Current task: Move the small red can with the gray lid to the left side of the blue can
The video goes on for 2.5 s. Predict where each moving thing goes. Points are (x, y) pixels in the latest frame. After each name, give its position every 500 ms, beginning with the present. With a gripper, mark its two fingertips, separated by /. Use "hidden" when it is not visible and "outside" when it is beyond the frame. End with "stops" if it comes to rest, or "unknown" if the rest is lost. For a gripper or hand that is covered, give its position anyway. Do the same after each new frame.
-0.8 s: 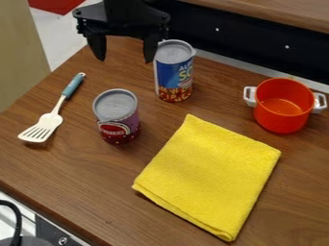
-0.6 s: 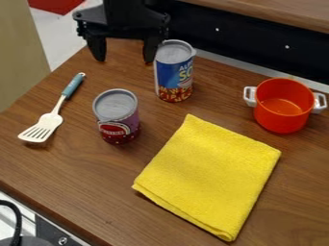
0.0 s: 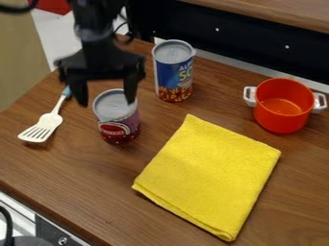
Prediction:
small red can with gray lid: (117, 116) (117, 115) (120, 111) (123, 107) (121, 96) (118, 83)
black robot gripper: (84, 106)/(131, 103) (88, 129)/(132, 125) (95, 126)/(138, 122) (103, 124)/(143, 119) (102, 111)/(141, 105) (99, 95)/(138, 89)

